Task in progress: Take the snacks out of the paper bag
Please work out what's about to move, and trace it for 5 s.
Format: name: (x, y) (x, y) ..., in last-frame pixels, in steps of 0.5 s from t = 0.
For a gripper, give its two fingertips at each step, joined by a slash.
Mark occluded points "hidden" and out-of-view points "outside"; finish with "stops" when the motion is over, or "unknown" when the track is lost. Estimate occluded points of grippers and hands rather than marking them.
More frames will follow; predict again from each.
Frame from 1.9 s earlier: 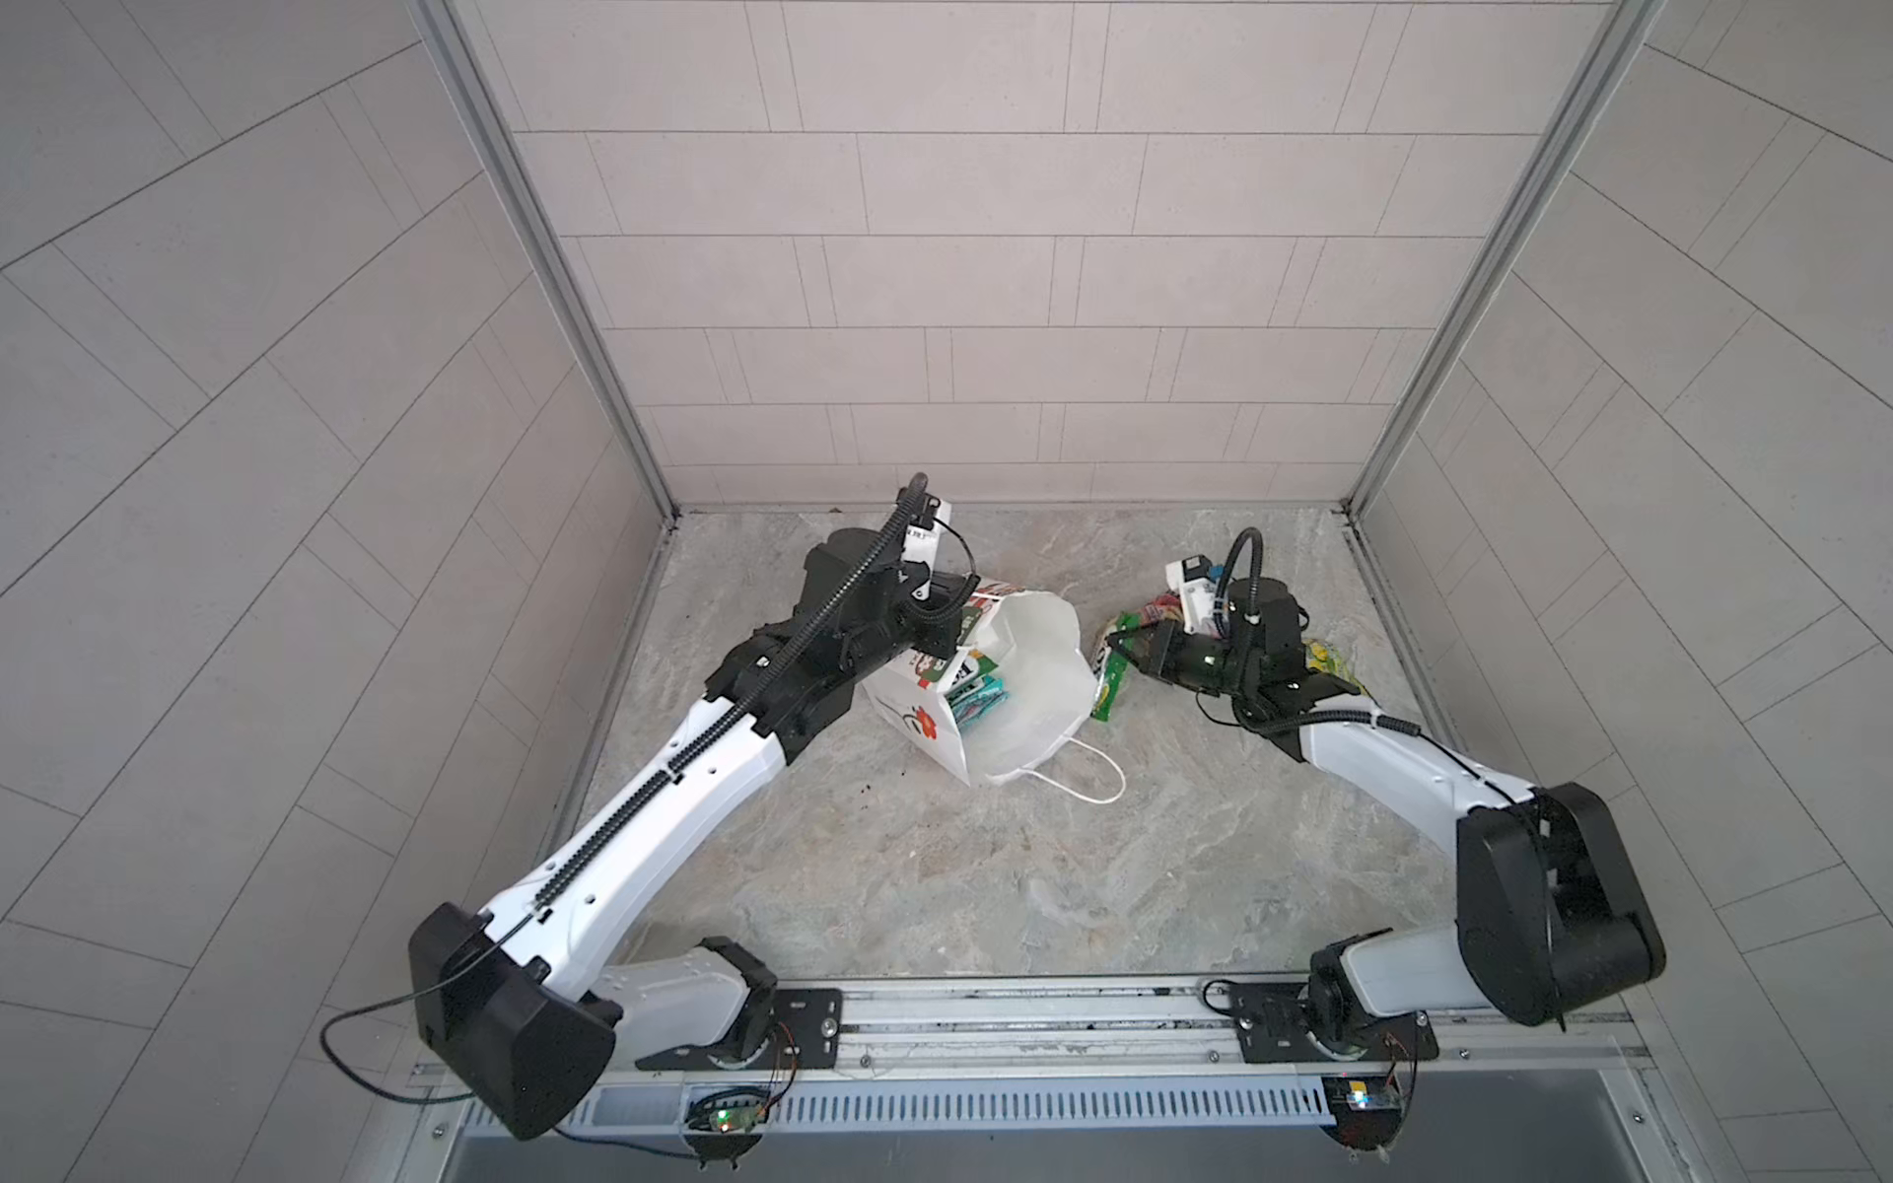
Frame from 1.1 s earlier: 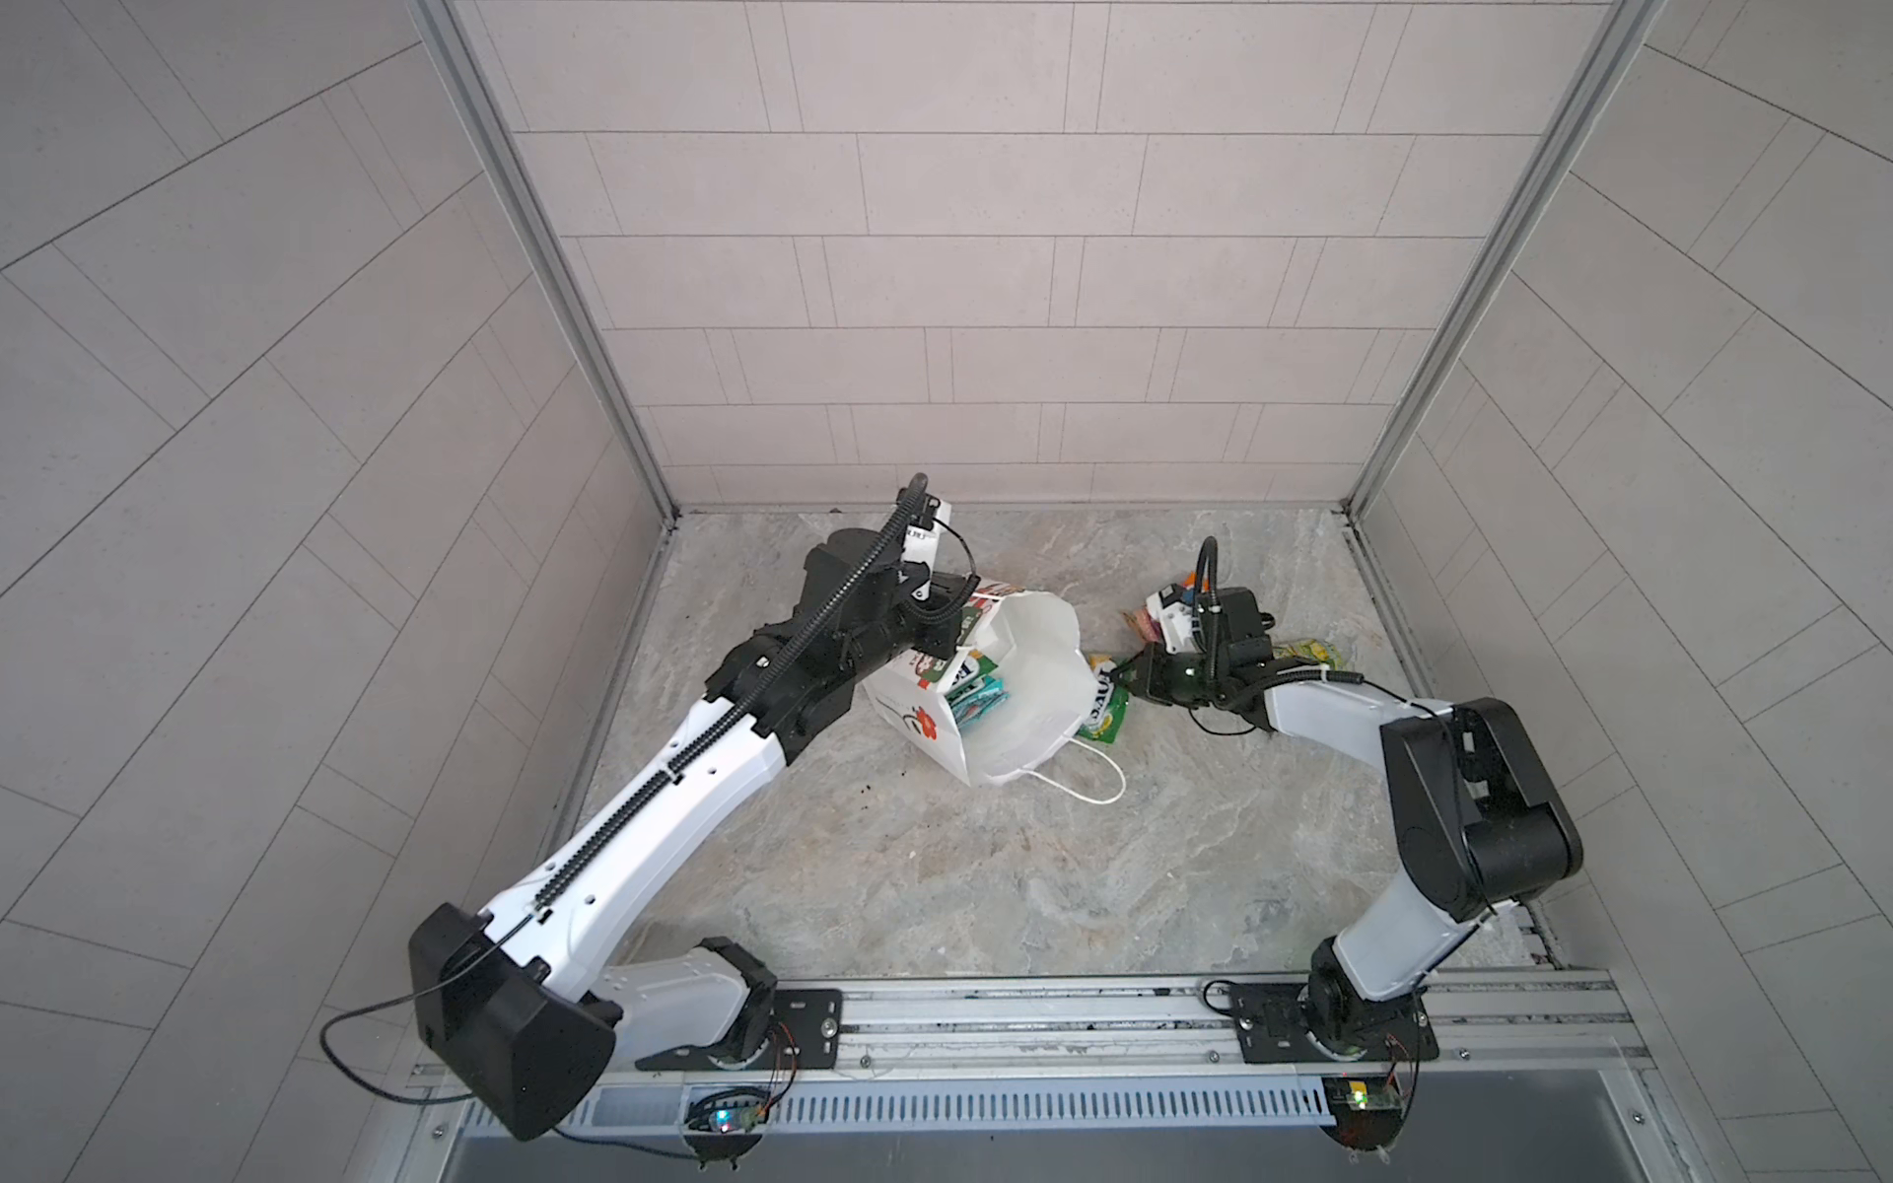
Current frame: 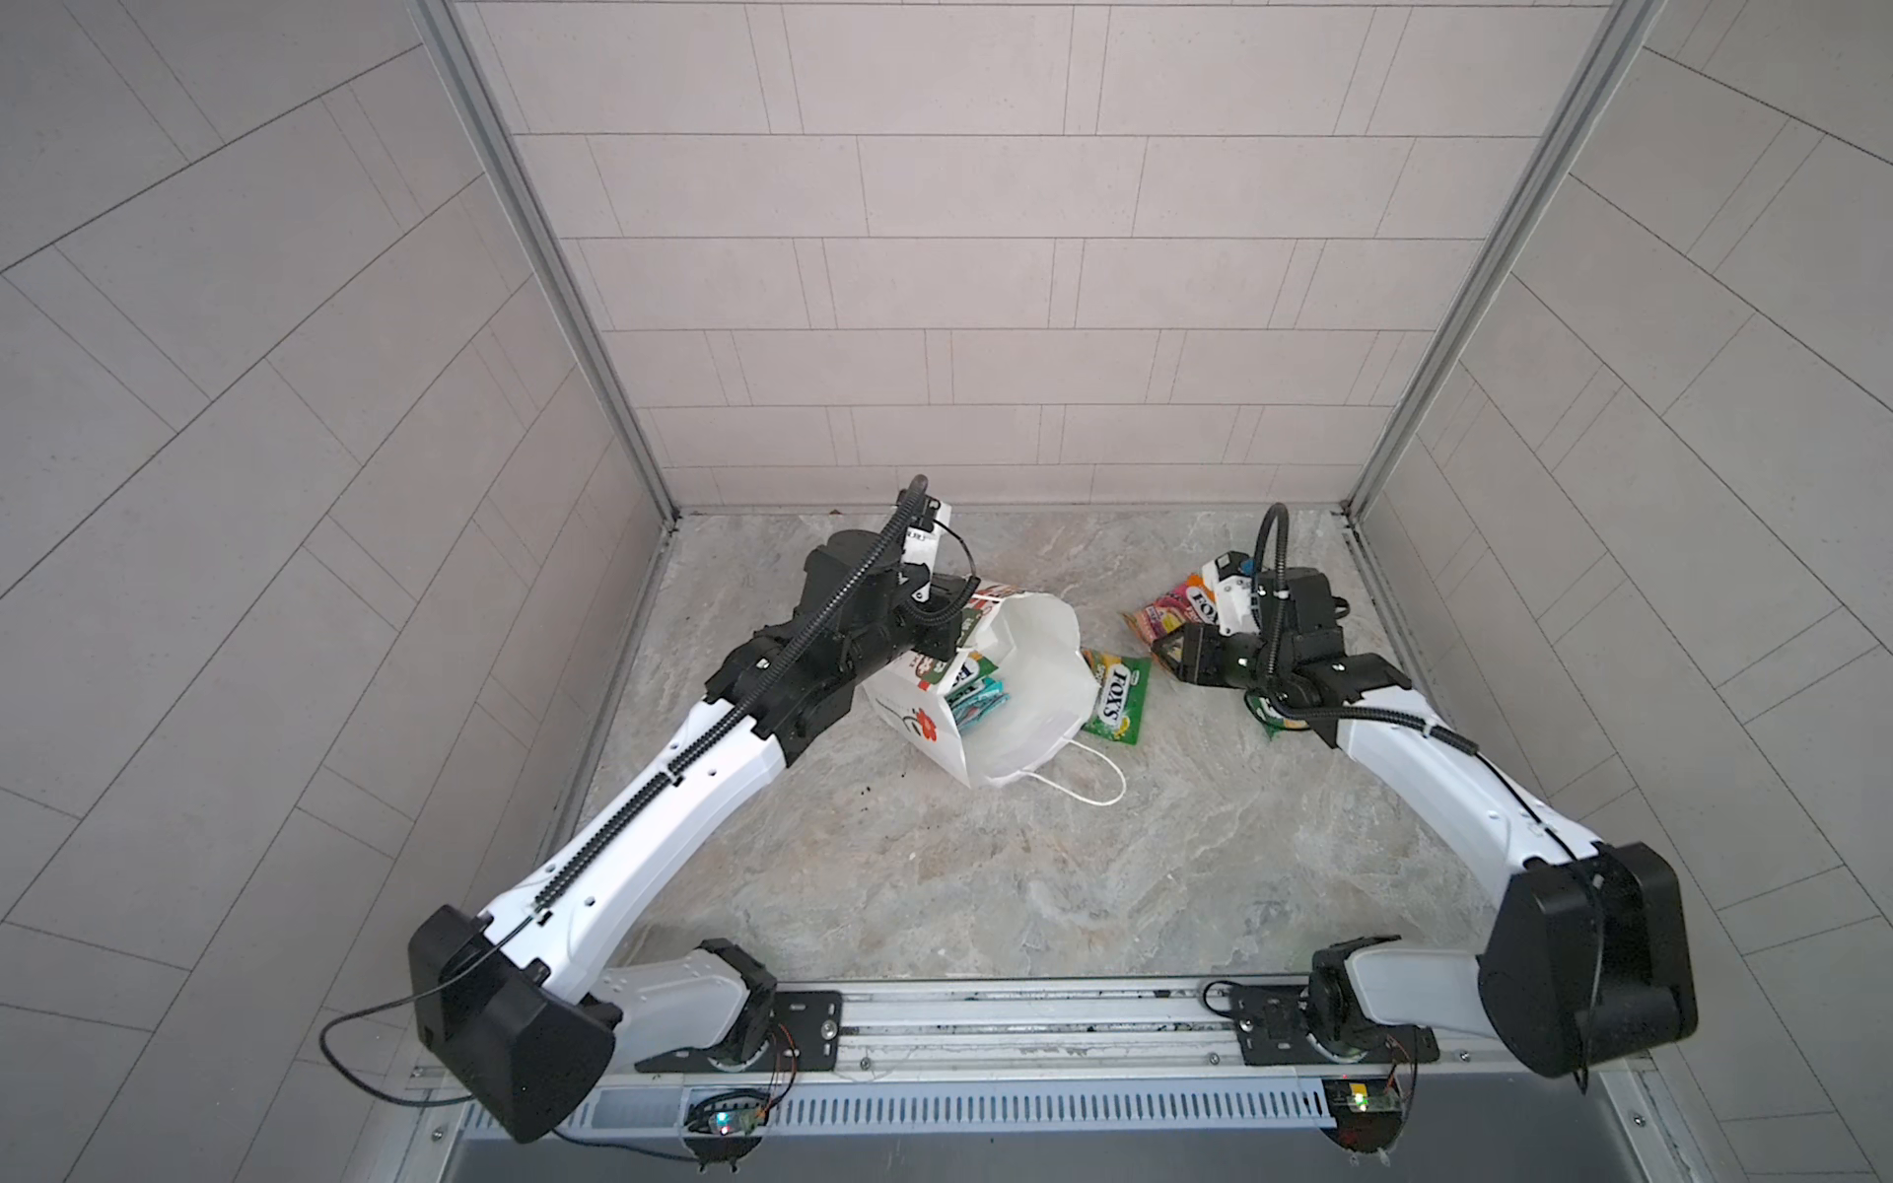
right gripper: (1151, 639)/(1162, 662) (1099, 683)/(1125, 719) (1026, 725)/(1062, 760) (992, 720)/(1020, 755) (974, 705)/(997, 739) (961, 687)/(978, 720) (950, 681)/(964, 709) (955, 681)/(964, 700) (961, 677)/(964, 686) (986, 682)/(989, 691) (995, 670)/(998, 678)

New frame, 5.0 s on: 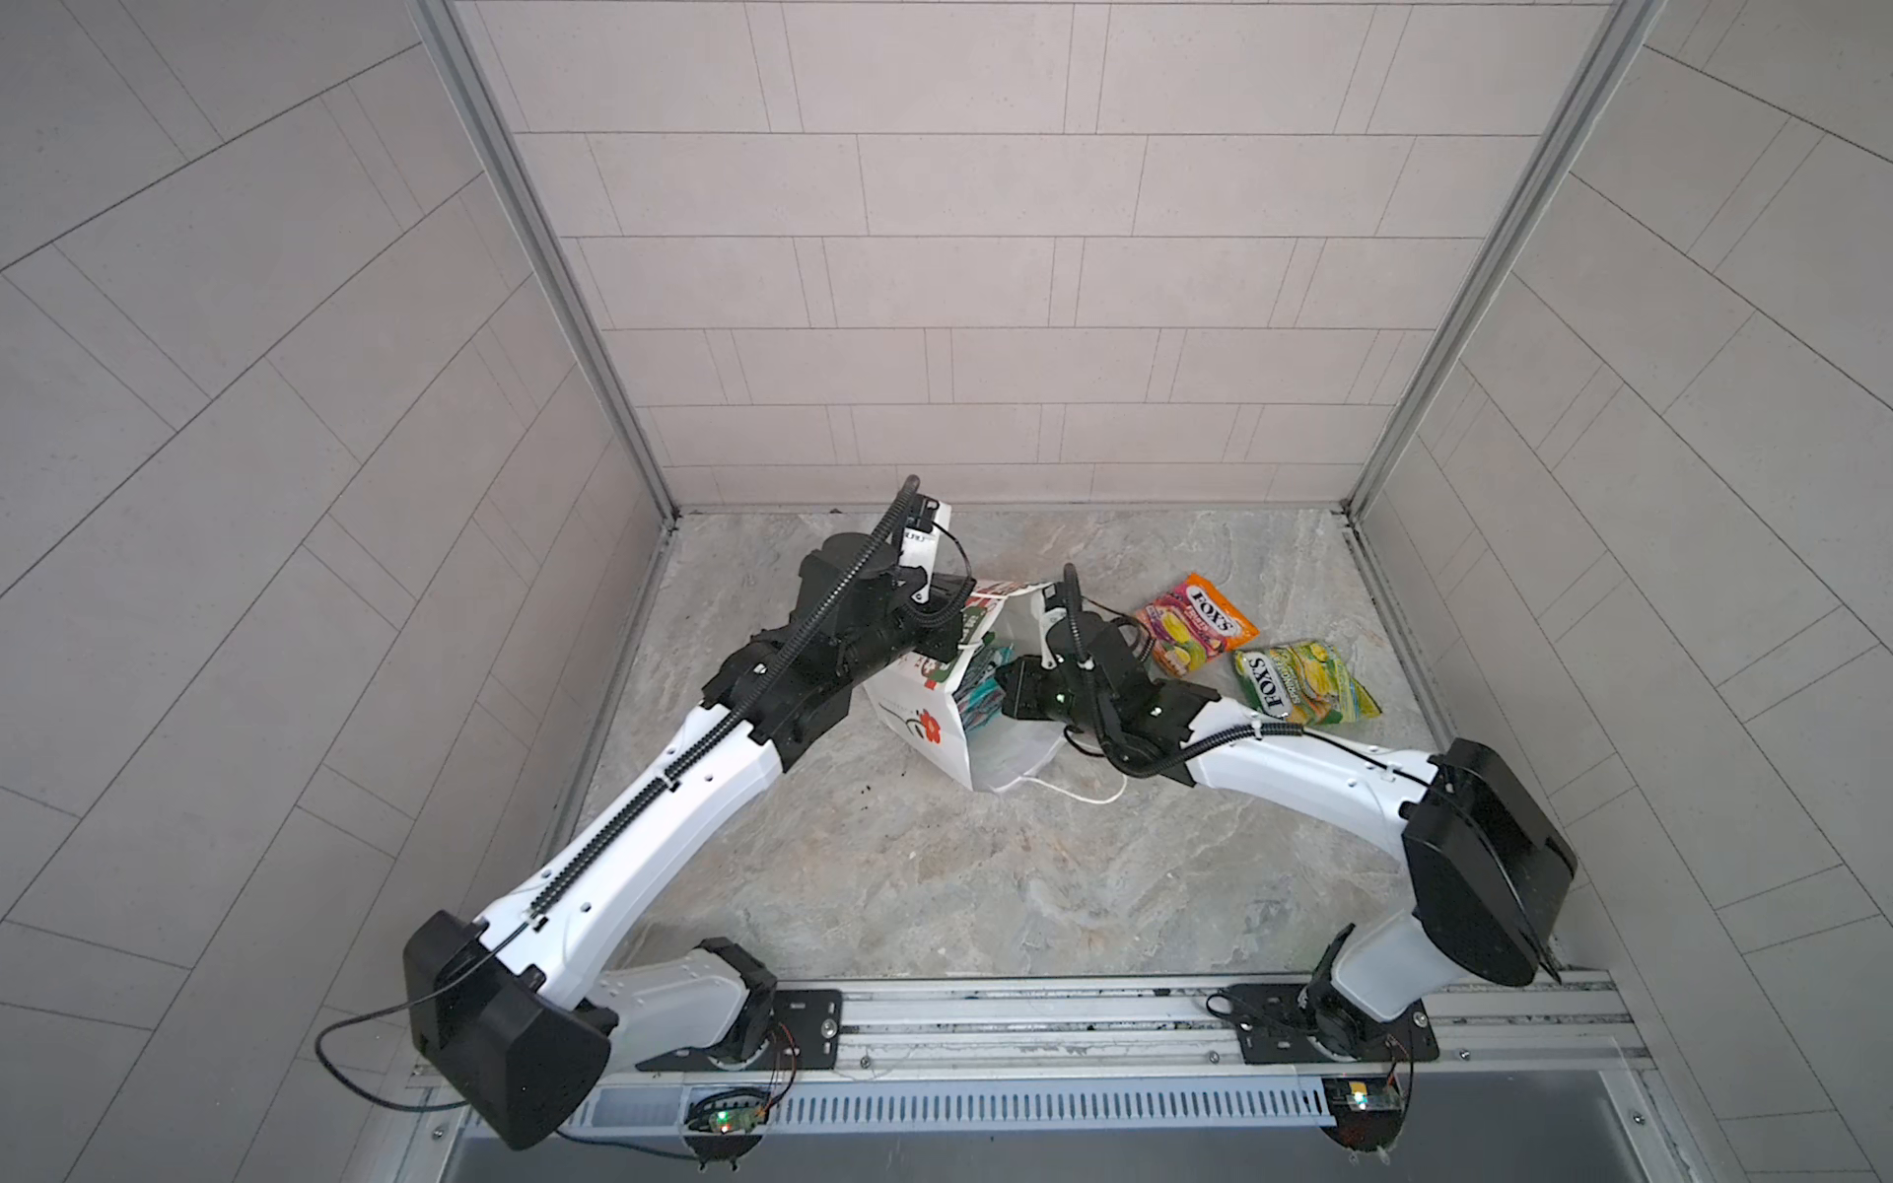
teal snack packet: (985, 686) (1000, 680) (1012, 671) (1020, 651) (1054, 632) (1138, 633) (1209, 667) (1195, 726) (1200, 754) (1214, 764) (1224, 774)
right gripper: (994, 671)/(997, 680) (1014, 648)/(1017, 654) (1021, 636)/(1023, 642) (1026, 613)/(1026, 622) (1065, 594)/(1067, 603) (1152, 594)/(1155, 603) (1223, 631)/(1226, 640) (1215, 684)/(1218, 693) (1231, 710)/(1234, 720) (1257, 723)/(1260, 738) (1263, 727)/(1265, 750)

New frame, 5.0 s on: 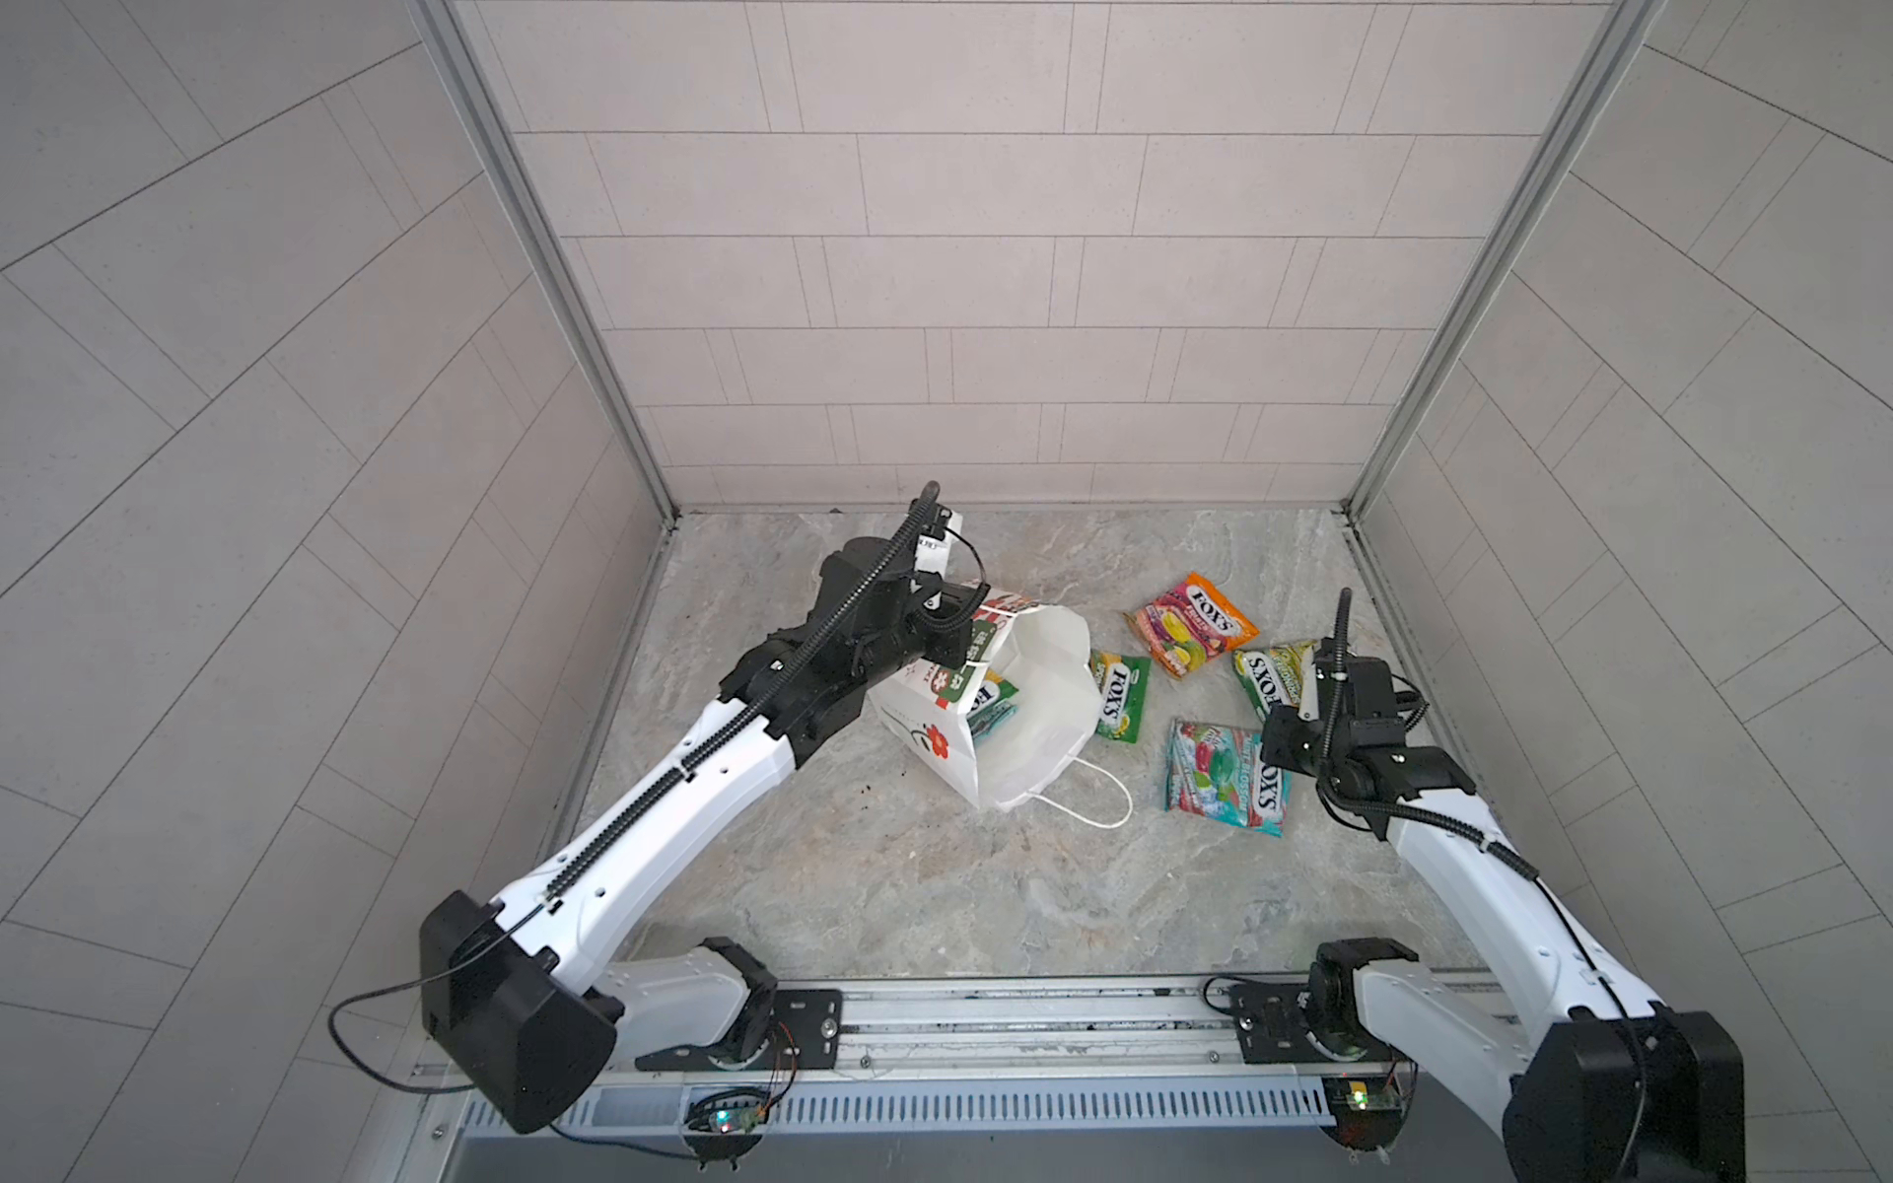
right gripper: (1263, 728)/(1266, 751) (1215, 719)/(1233, 754) (1116, 724)/(1146, 762) (1009, 740)/(1044, 773) (979, 714)/(999, 746) (966, 691)/(981, 724) (958, 683)/(971, 714) (956, 683)/(967, 710) (962, 682)/(971, 705) (980, 680)/(990, 702) (968, 702)/(982, 729)

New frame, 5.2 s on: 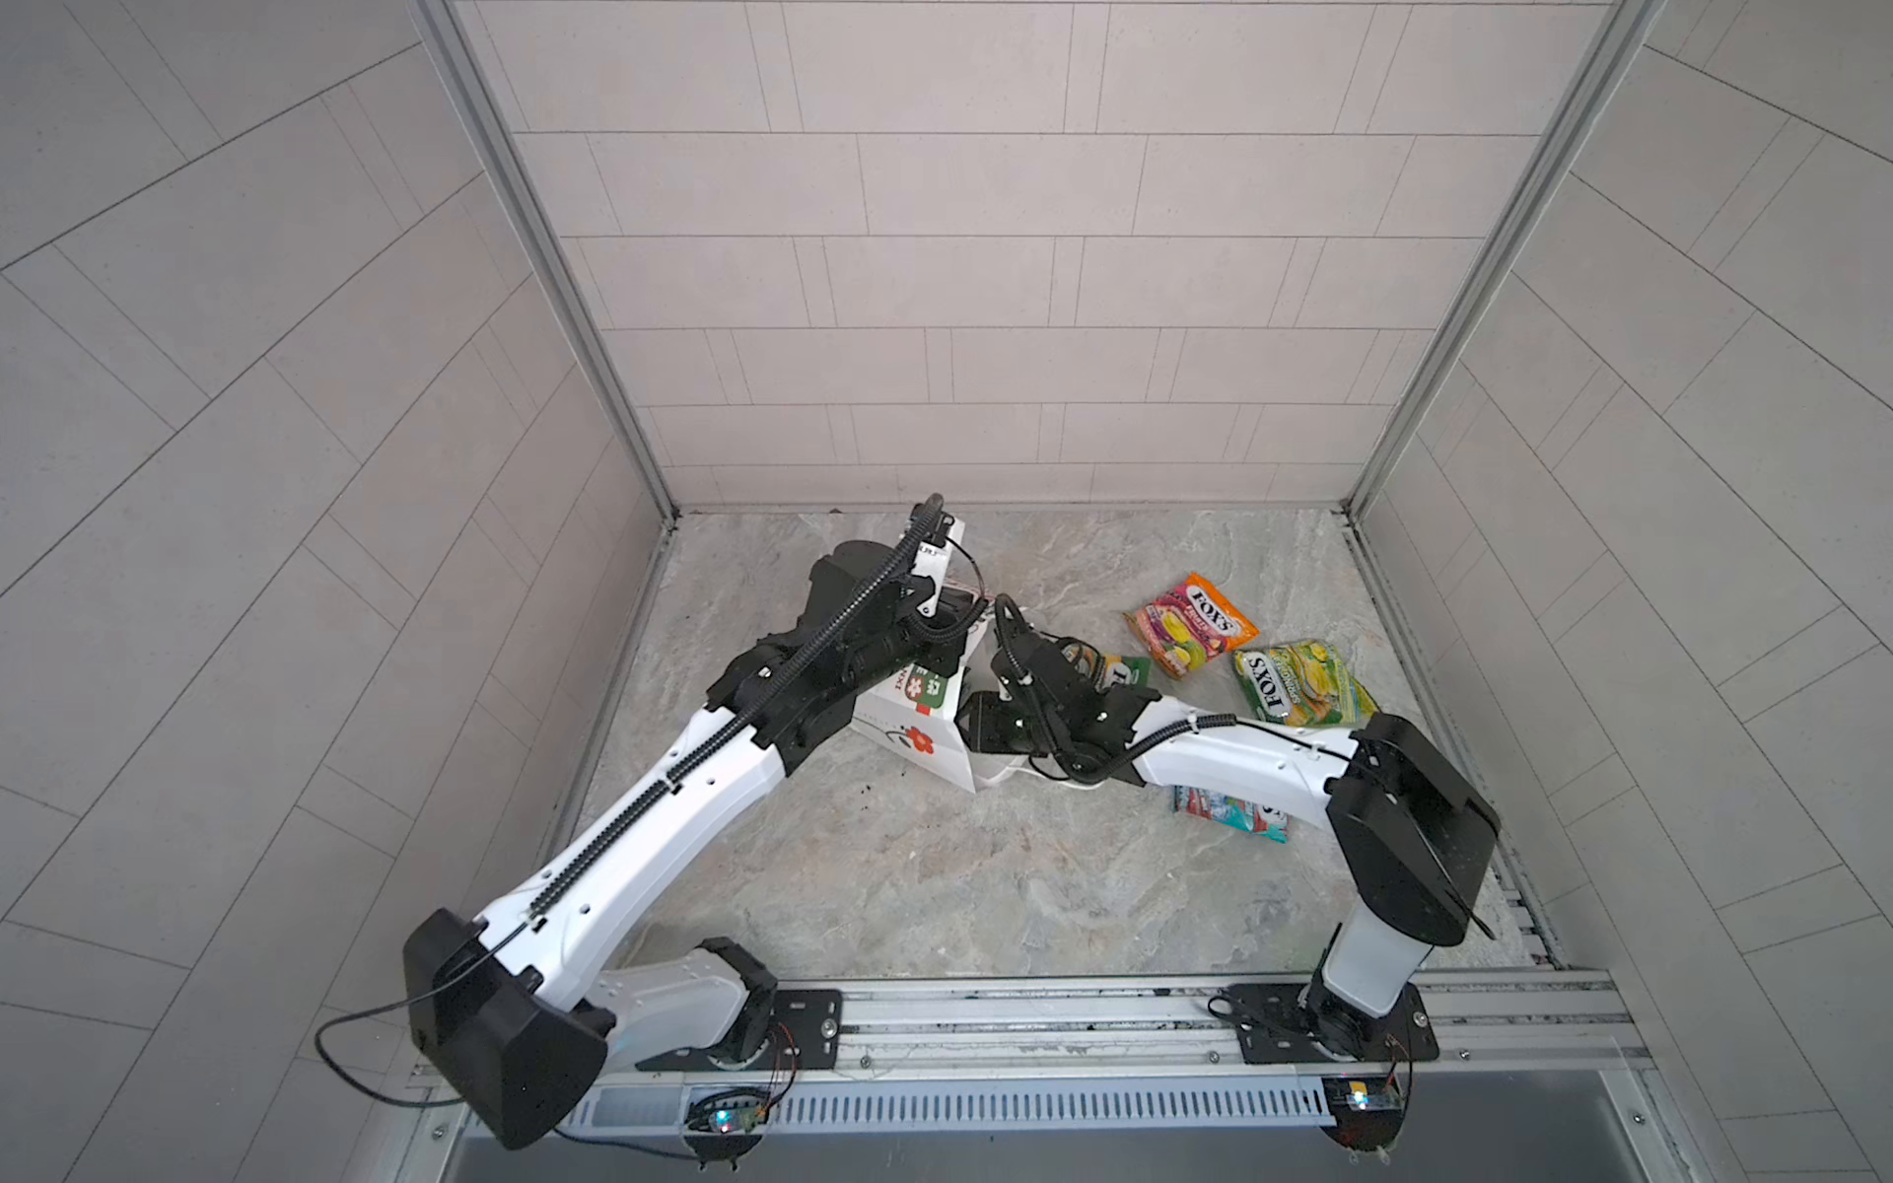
green and yellow snack packet: hidden hidden hidden hidden hidden hidden hidden (943, 683) (970, 680) (1062, 716) (1154, 751)
left gripper: (964, 648)/(970, 639) (950, 665)/(955, 657) (946, 662)/(952, 653) (942, 658)/(948, 649) (938, 654)/(944, 645) stops
right gripper: (955, 716)/(970, 745) (938, 701)/(950, 733) (928, 694)/(940, 727) (914, 686)/(926, 719) (901, 678)/(910, 706) (911, 680)/(915, 694) (927, 682)/(930, 692) (950, 674)/(952, 683) (982, 662)/(985, 671) (1072, 698)/(1075, 707) (1162, 733)/(1165, 742)

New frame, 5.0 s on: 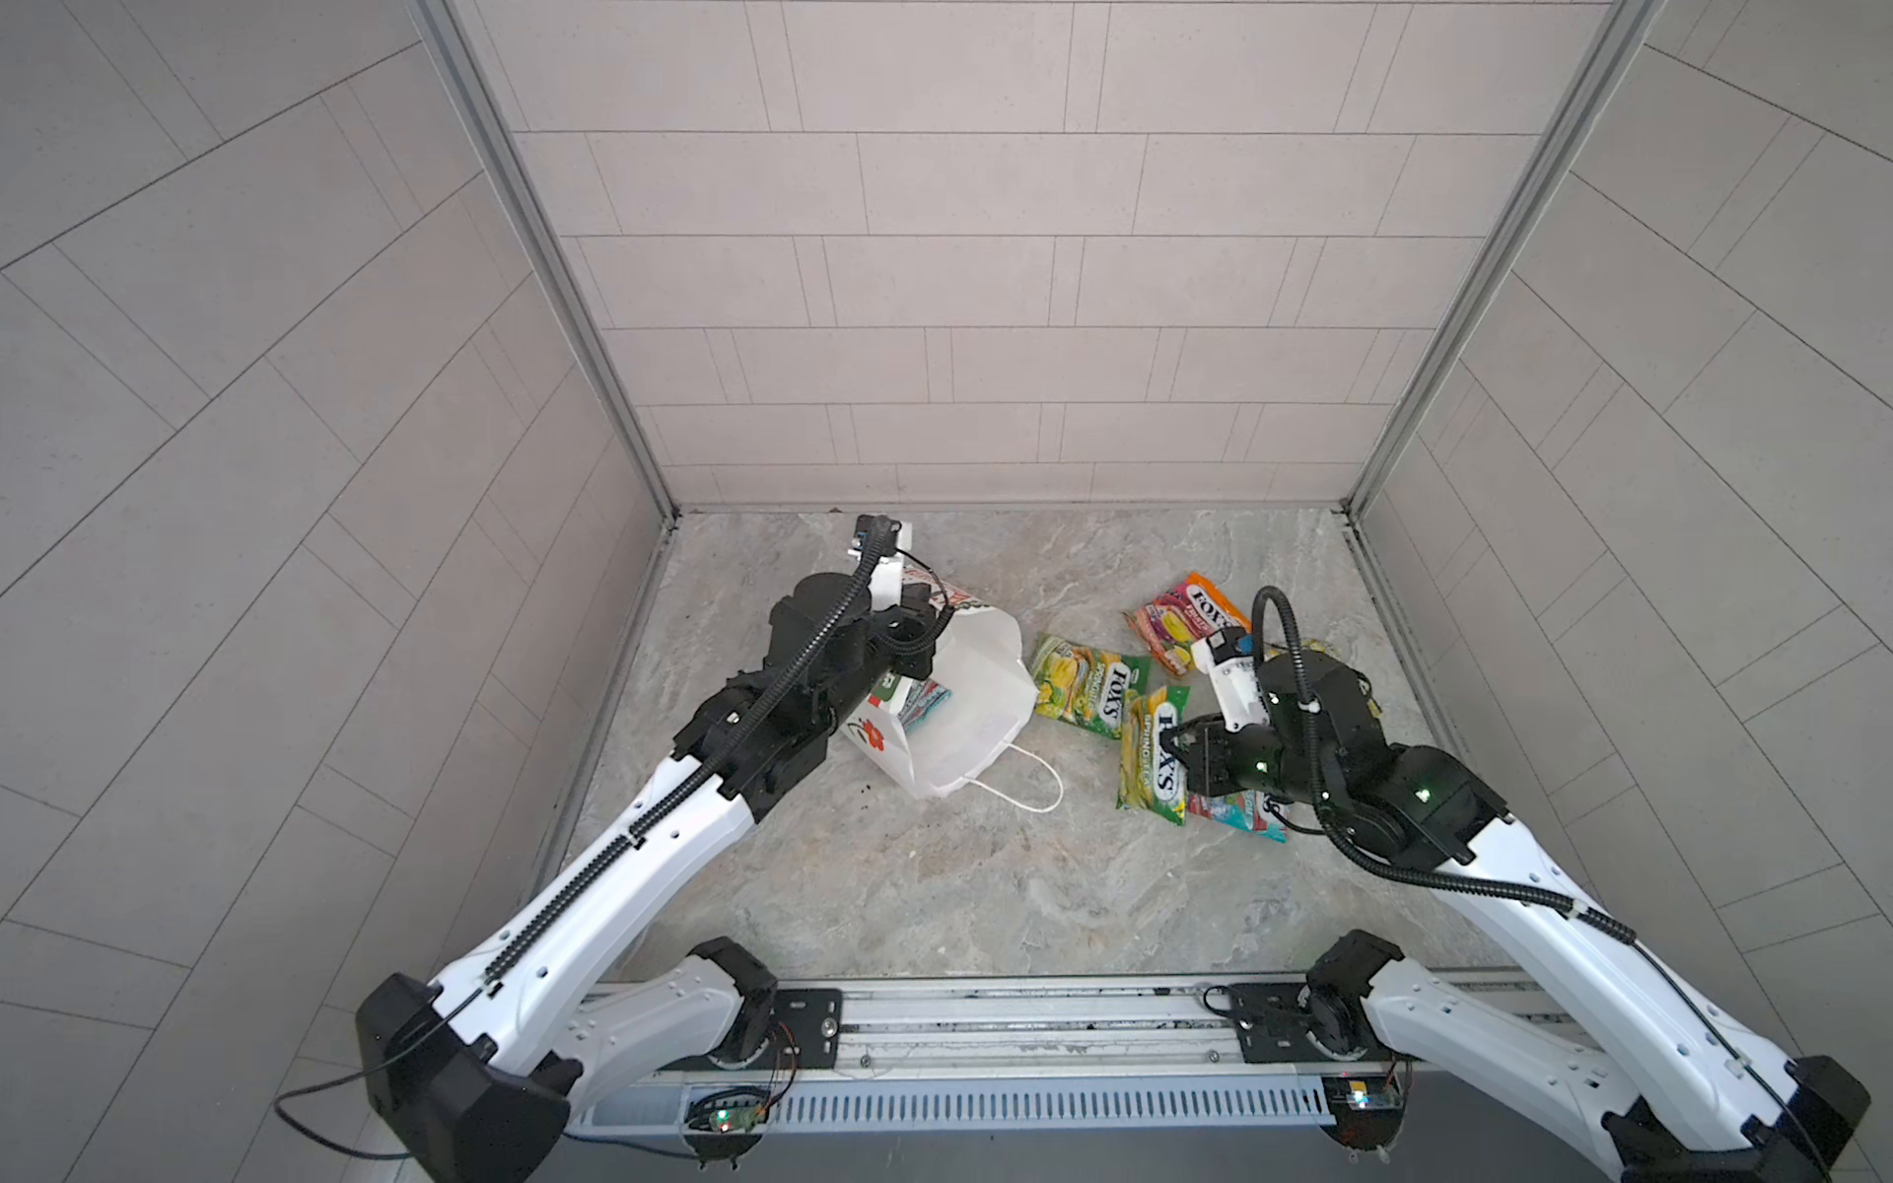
green and yellow snack packet: (1154, 751) (1094, 787) (1062, 793) (1080, 810) (1094, 813) stops
right gripper: (1162, 733)/(1165, 742) (1100, 763)/(1103, 772) (1080, 766)/(1083, 775) (1109, 778)/(1124, 804) (1118, 778)/(1136, 804) (1059, 768)/(1080, 794) (1000, 758)/(1023, 783) (941, 748)/(967, 772) (923, 733)/(943, 757) (911, 714)/(929, 739) (900, 695)/(914, 721)

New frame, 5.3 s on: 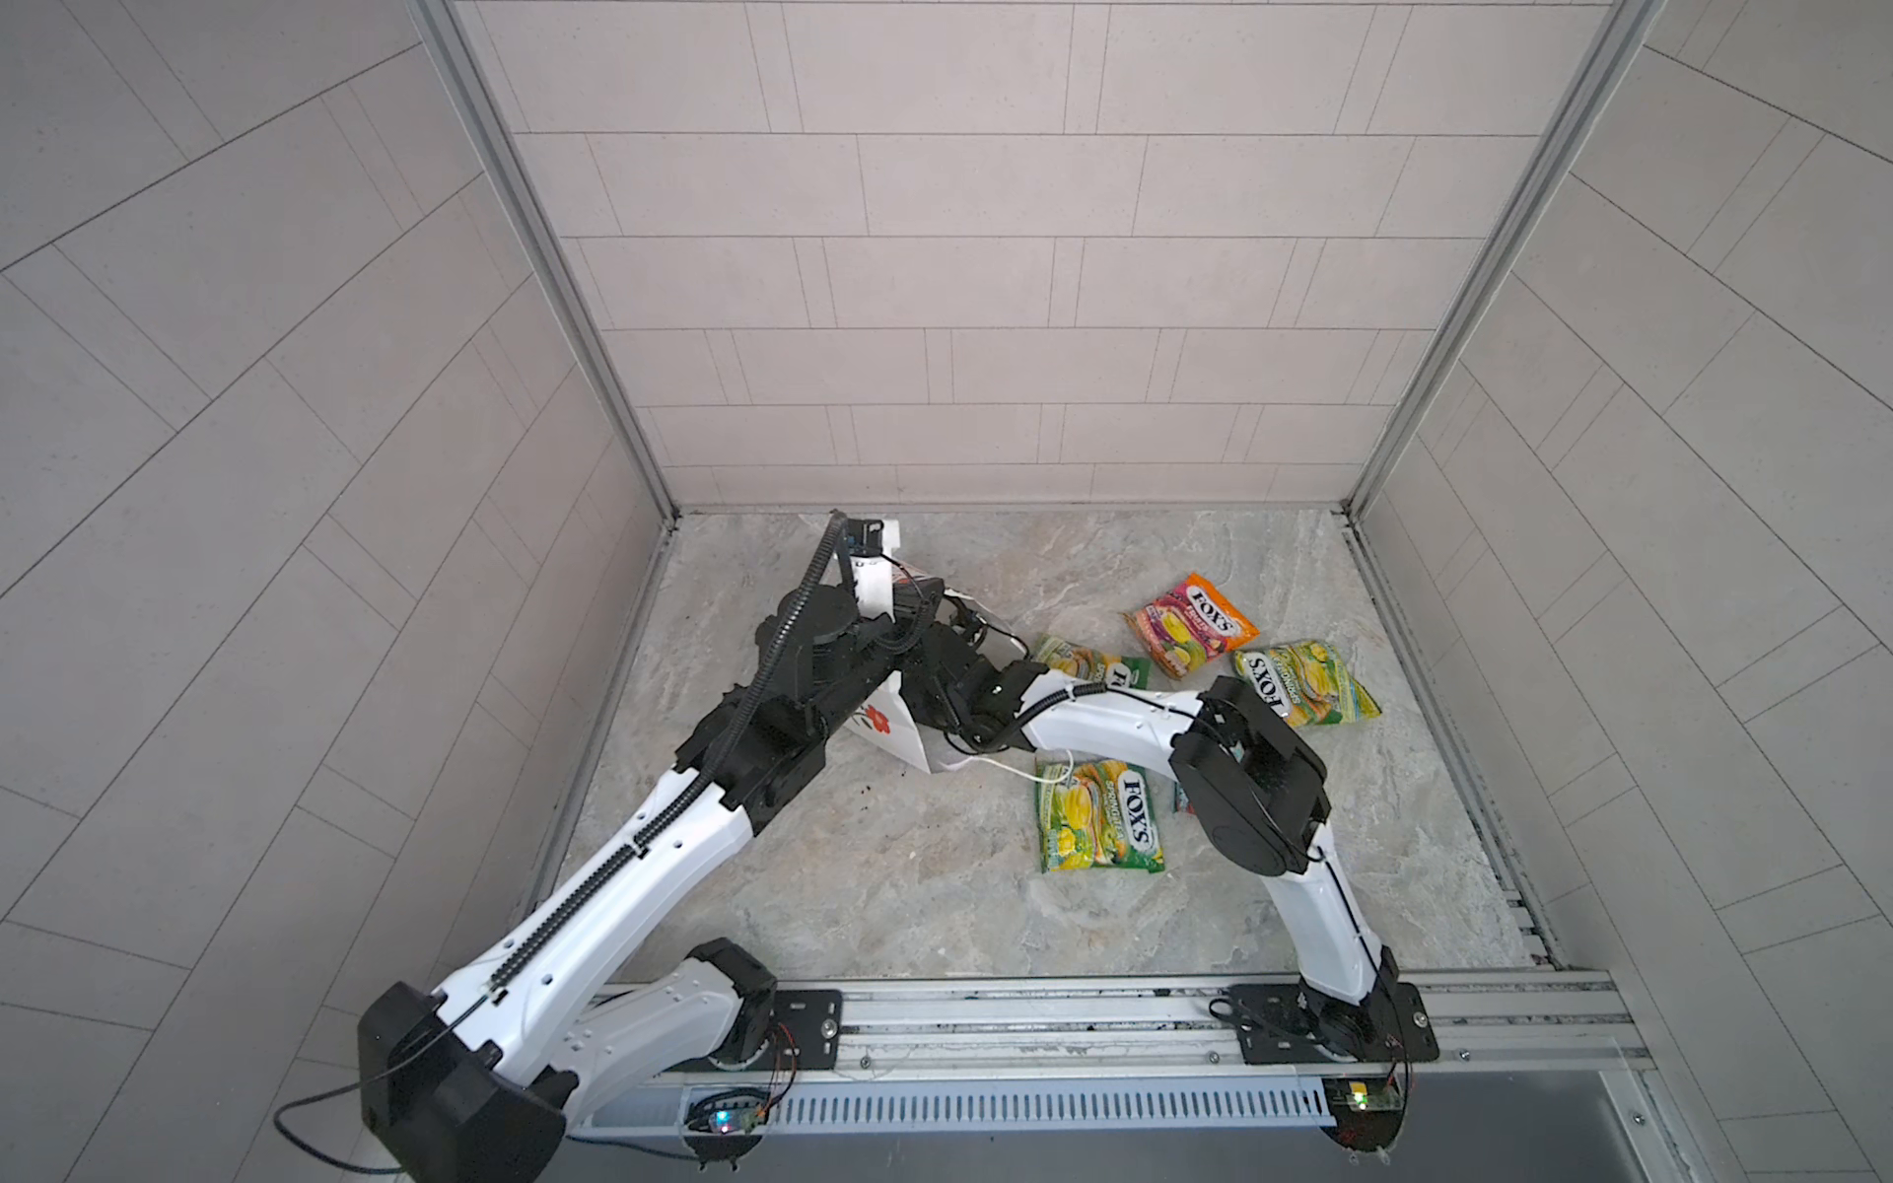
white paper bag: (917, 680) (924, 675) (932, 670) (937, 665) (941, 658) stops
teal and white snack packet: hidden hidden hidden hidden (948, 675) (968, 666) (996, 648) (1052, 606) (1108, 564) (1122, 543) (1074, 556)
right gripper: (893, 683)/(905, 710) (911, 686)/(919, 705) (928, 688)/(932, 700) (935, 683)/(938, 692) (939, 671)/(942, 680) (962, 651)/(965, 660) (991, 618)/(994, 627) (1050, 574)/(1053, 583) (1109, 529)/(1112, 538) (1123, 512)/(1126, 520) (1070, 534)/(1072, 540)

